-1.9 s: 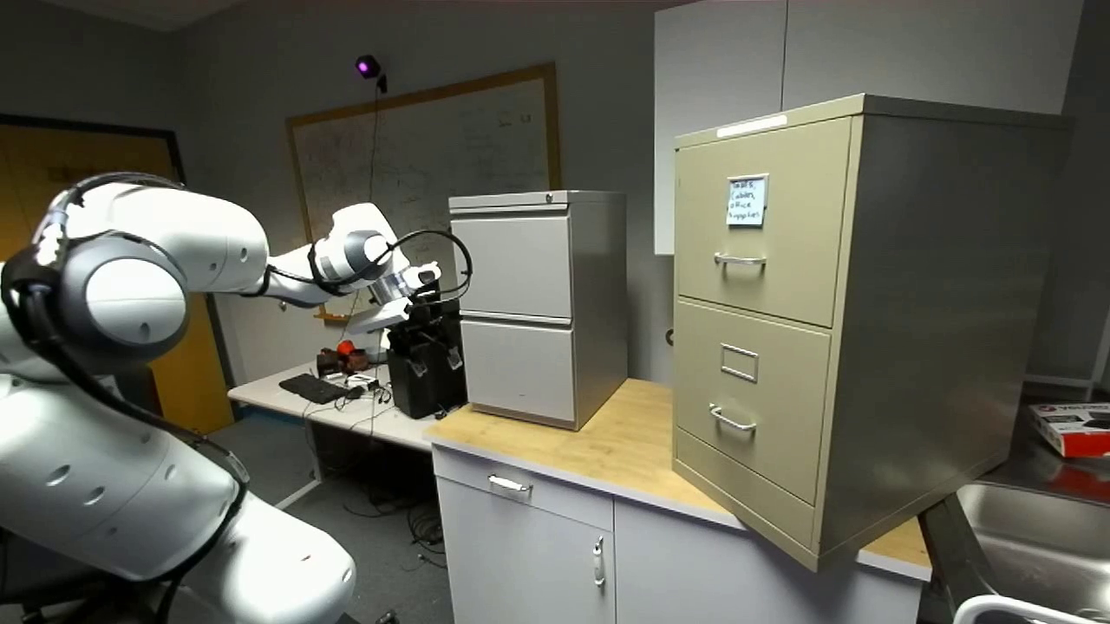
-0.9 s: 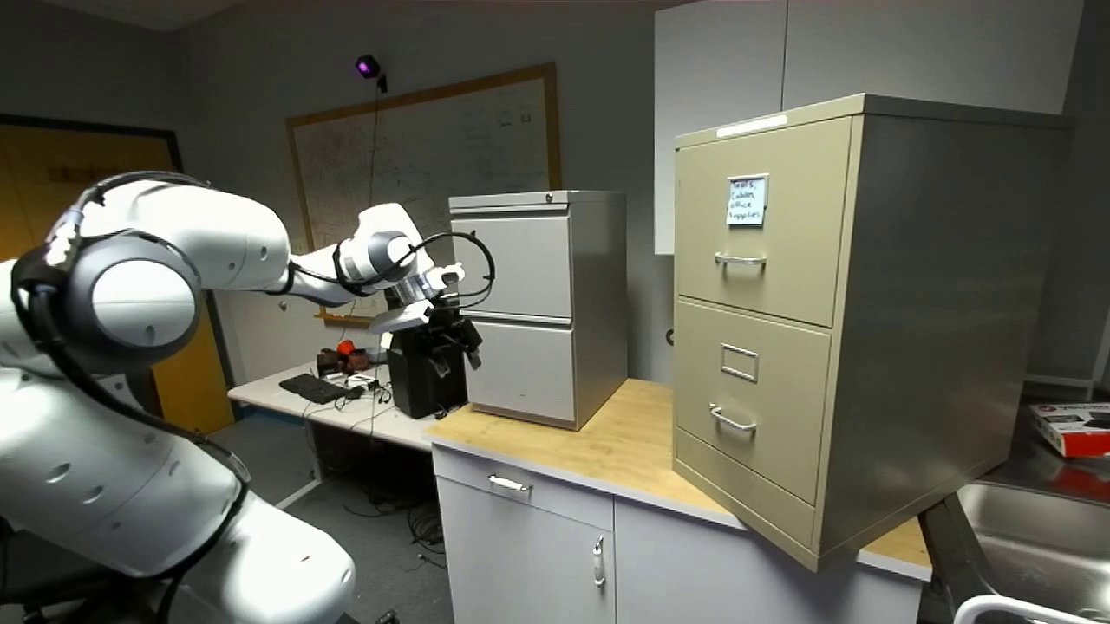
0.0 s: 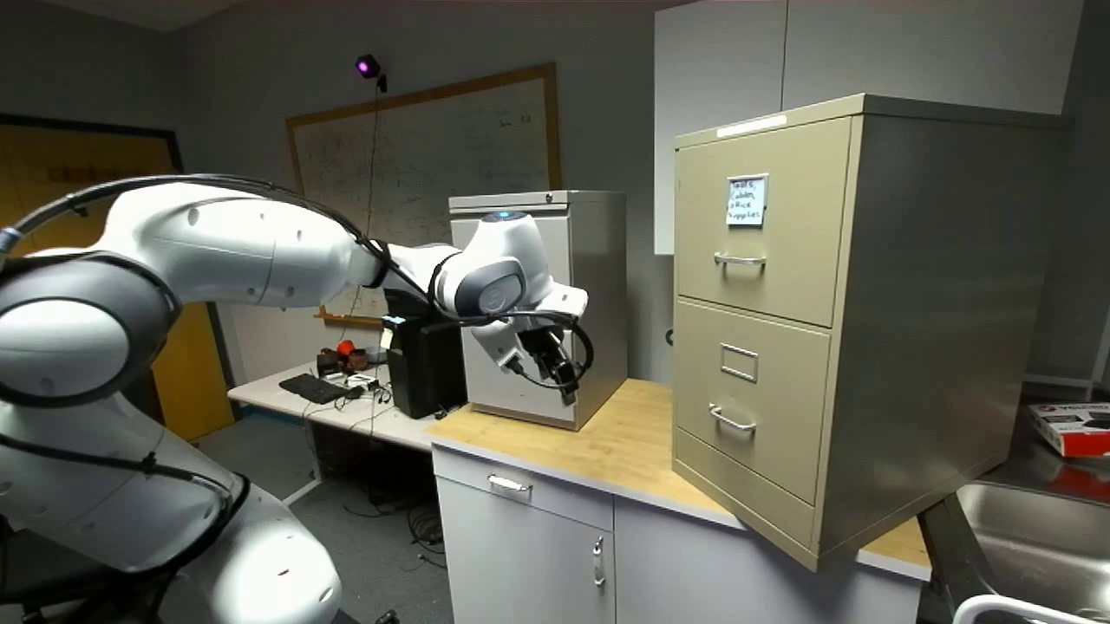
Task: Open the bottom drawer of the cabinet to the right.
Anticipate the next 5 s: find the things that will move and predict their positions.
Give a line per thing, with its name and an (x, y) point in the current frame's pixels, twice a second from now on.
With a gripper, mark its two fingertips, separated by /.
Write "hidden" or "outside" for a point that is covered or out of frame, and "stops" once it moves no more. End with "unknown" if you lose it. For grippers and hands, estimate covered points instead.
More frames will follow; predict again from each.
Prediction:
gripper: (570, 400)/(548, 376) (604, 437)/(592, 397) (619, 465)/(622, 415) (617, 435)/(632, 389) (631, 402)/(647, 359) (653, 416)/(668, 373) (652, 422)/(666, 380) (678, 456)/(698, 412) (701, 441)/(721, 397) (713, 419)/(729, 376) (715, 434)/(732, 393)

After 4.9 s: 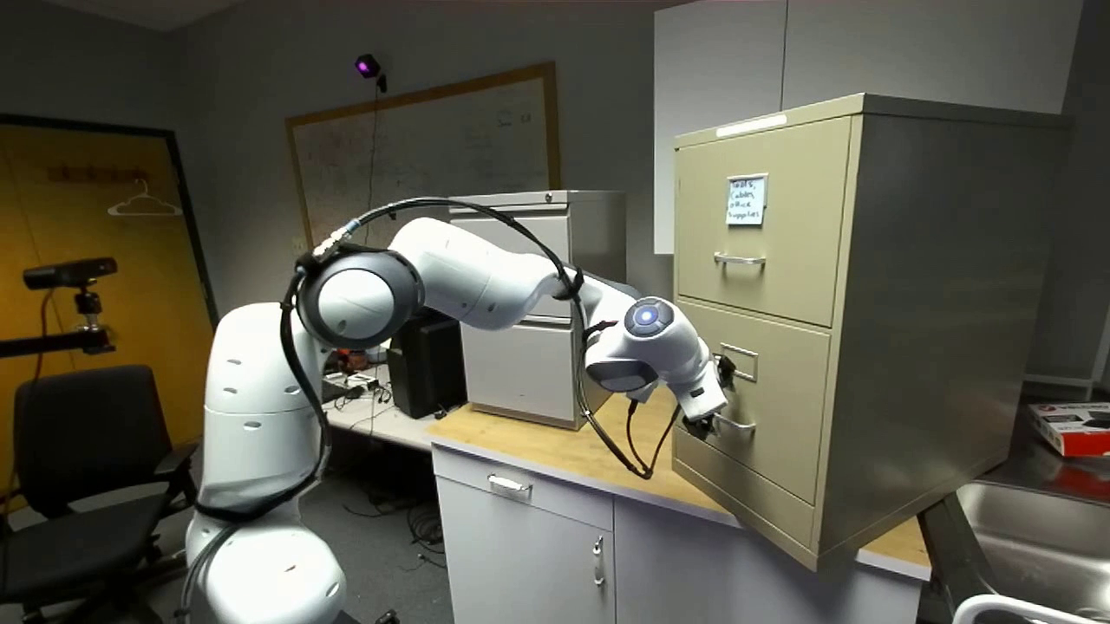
gripper: (714, 431)/(731, 390) (722, 460)/(738, 422) (718, 457)/(734, 422) (714, 444)/(726, 422) (717, 437)/(726, 423) (713, 434)/(720, 417) (712, 435)/(717, 417) (714, 435)/(718, 416) (717, 435)/(718, 416) (720, 434)/(719, 414) (702, 423)/(697, 404)

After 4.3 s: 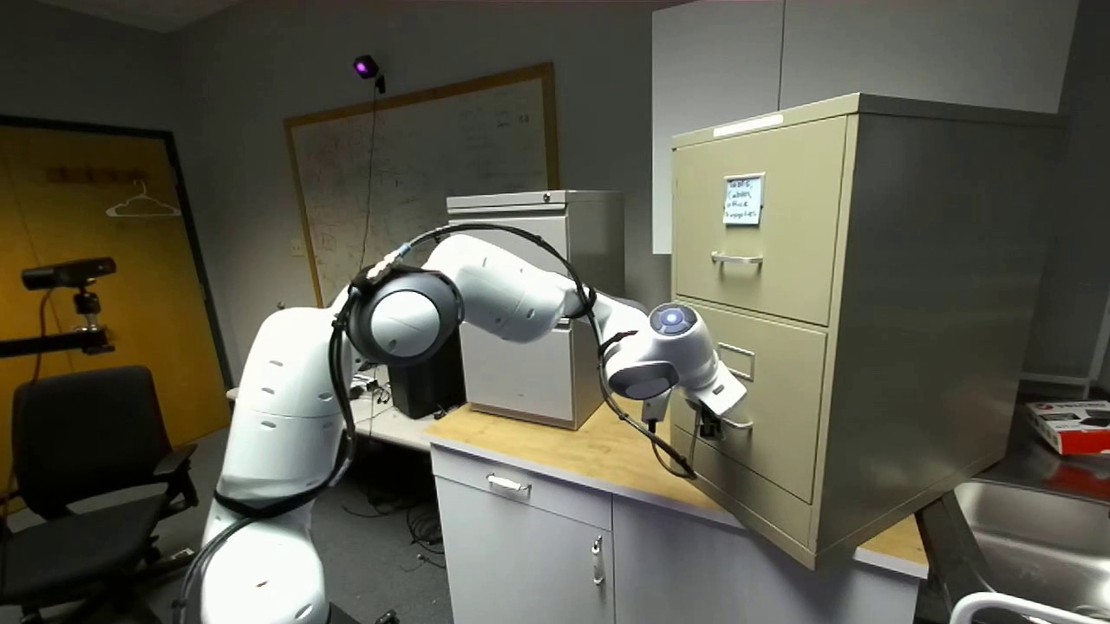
gripper: (718, 435)/(718, 416) (721, 430)/(717, 410) (638, 413)/(630, 396) (593, 427)/(577, 404) (589, 438)/(569, 408) (619, 435)/(607, 397) (679, 462)/(672, 416) (718, 450)/(715, 403) (737, 442)/(733, 396) (736, 462)/(734, 420) (733, 446)/(732, 424)

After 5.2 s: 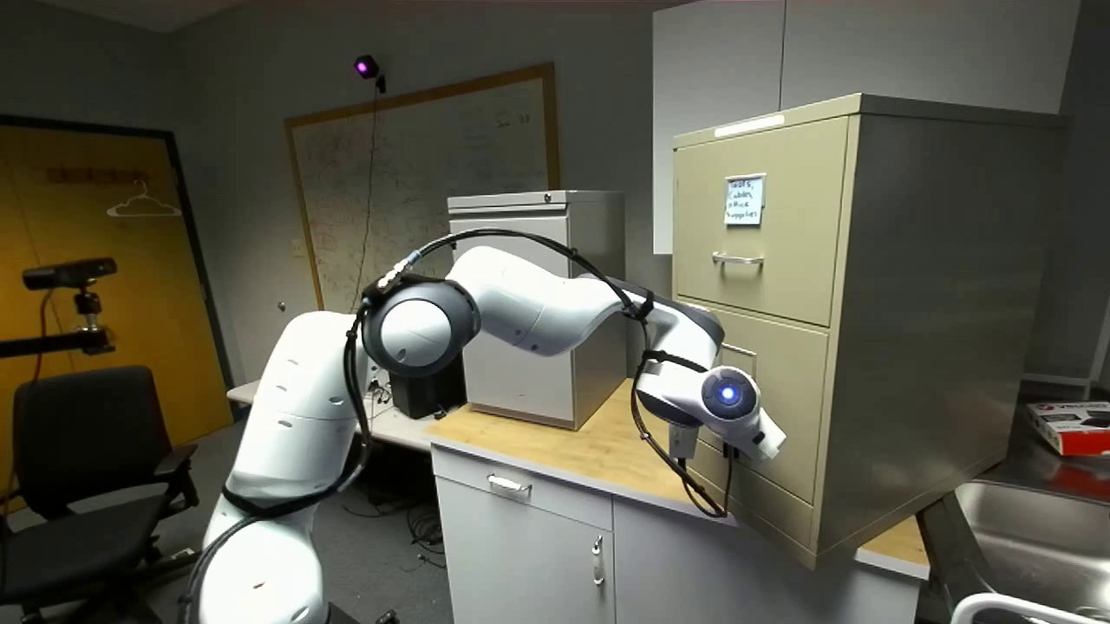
beige metal drawer: (747, 397) (747, 397) (747, 397) (747, 397) (747, 397) (747, 397) (747, 397) (737, 405) (722, 416) (707, 428) (695, 433)
gripper: (730, 433)/(729, 423) (722, 423)/(721, 419) (719, 420)/(718, 418) (720, 420)/(719, 418) (721, 420)/(721, 417) (721, 419)/(720, 416) (720, 418)/(720, 415) (712, 422)/(711, 419) (681, 432)/(680, 429) (635, 447)/(635, 443) (607, 457)/(607, 454)

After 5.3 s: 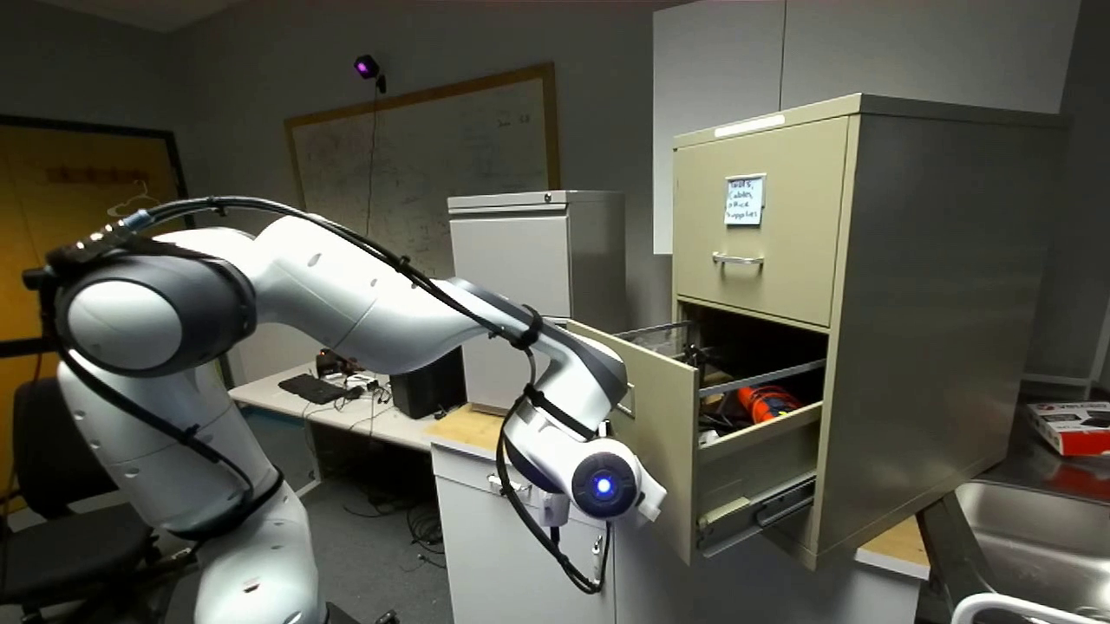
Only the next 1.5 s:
gripper: (603, 459)/(603, 455) (602, 479)/(600, 456) (602, 502)/(596, 457) (606, 503)/(594, 452)

